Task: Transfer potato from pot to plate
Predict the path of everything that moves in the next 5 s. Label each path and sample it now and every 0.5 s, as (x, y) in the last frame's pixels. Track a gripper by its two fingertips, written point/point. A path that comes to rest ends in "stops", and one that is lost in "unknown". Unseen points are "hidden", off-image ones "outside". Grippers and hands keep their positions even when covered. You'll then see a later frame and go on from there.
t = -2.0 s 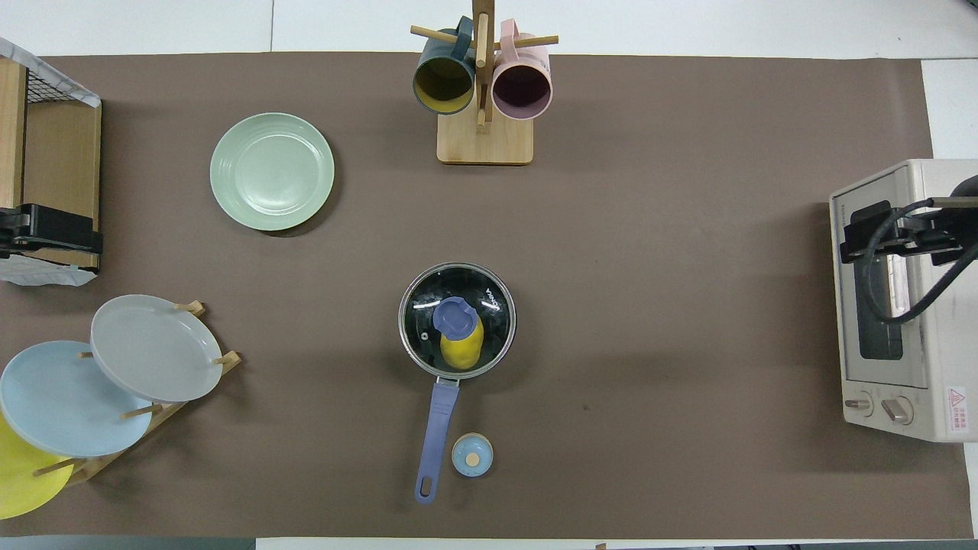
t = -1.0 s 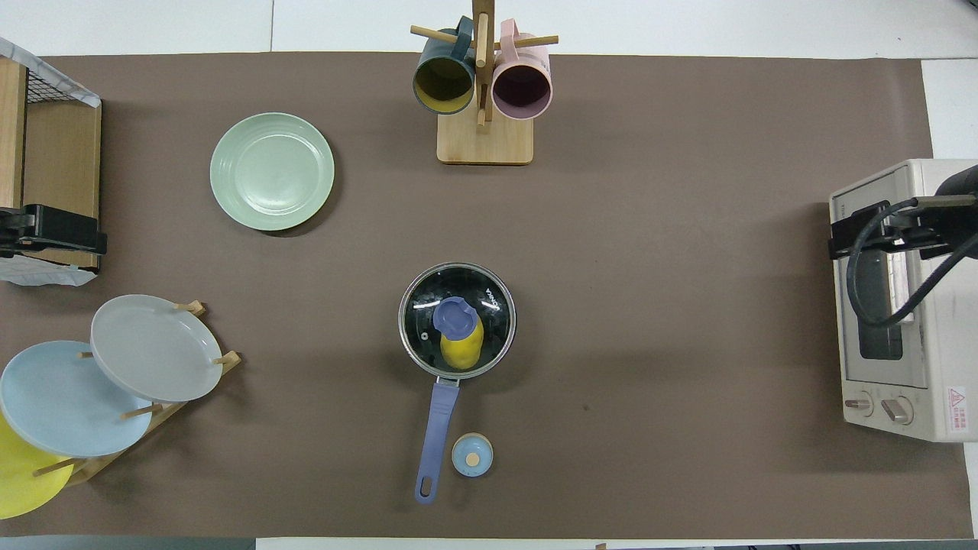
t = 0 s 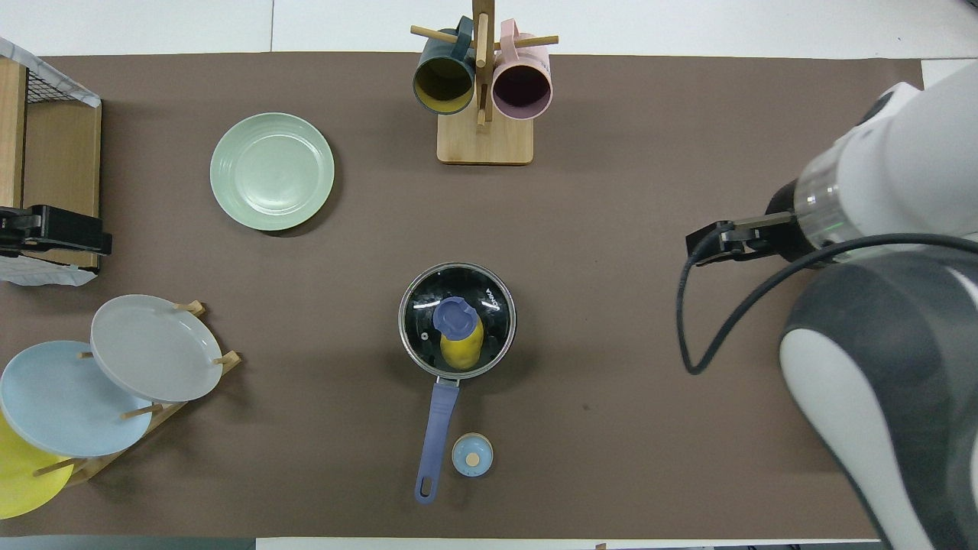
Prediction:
glass lid with blue knob: (457, 319) (457, 319) (457, 319) (457, 319) hidden (457, 319) (457, 319) (457, 319) (457, 319) (471, 310) (552, 274)
robot's left gripper: (101, 242)/(13, 245) (101, 242)/(14, 245) (109, 243)/(22, 245) (111, 243)/(23, 244) (108, 242)/(20, 243) (107, 241)/(20, 242) (109, 236)/(22, 237) (109, 235)/(22, 236) (109, 235)/(22, 236) (119, 233)/(31, 232) (169, 239)/(83, 236)
robot's right gripper: (786, 246)/(705, 255) (630, 260)/(552, 268) (524, 273)/(453, 277) (490, 298)/(424, 303) (487, 293)/(425, 301) (490, 300)/(429, 308) (488, 305)/(428, 314) (479, 310)/(432, 317) (479, 309)/(438, 316) (483, 308)/(441, 314) (581, 251)/(535, 261)

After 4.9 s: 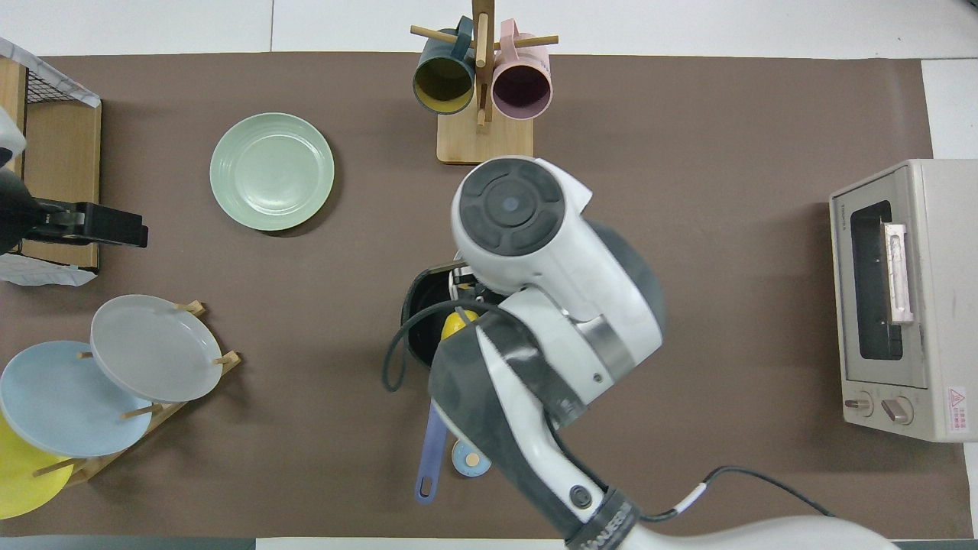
glass lid with blue knob: (509, 287) (664, 242) (702, 251) (738, 260) stops
yellow potato: (462, 339) (462, 339) (462, 339) (462, 339) (462, 339) (460, 339) (458, 339) (458, 336) (385, 269) (289, 193) (274, 178)
robot's left gripper: (137, 234)/(50, 231) (318, 269)/(238, 271) (463, 305)/(400, 305) (485, 318)/(428, 316) (485, 324)/(430, 323) (482, 328)/(428, 327) (472, 328)/(438, 328) (474, 324)/(439, 324) (424, 261)/(383, 265) (279, 165)/(240, 166) (292, 166)/(259, 166)
robot's right gripper: (536, 271)/(491, 279) (694, 220)/(651, 233) (758, 233)/(722, 248) (766, 242)/(731, 258) (768, 244)/(728, 262) (851, 229)/(780, 243) (941, 248)/(851, 257) (928, 253)/(840, 258) stops

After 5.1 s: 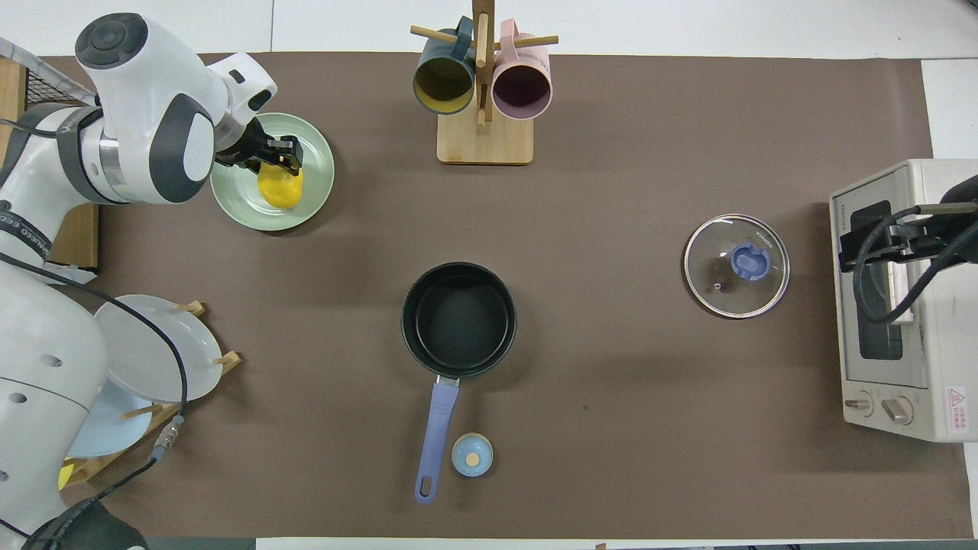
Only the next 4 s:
robot's left gripper: (292, 167)/(259, 167) (294, 170)/(258, 169) (258, 140)/(197, 137) (158, 166)/(75, 164) (132, 236)/(46, 236) (151, 251)/(69, 251) (145, 255)/(59, 257) stops

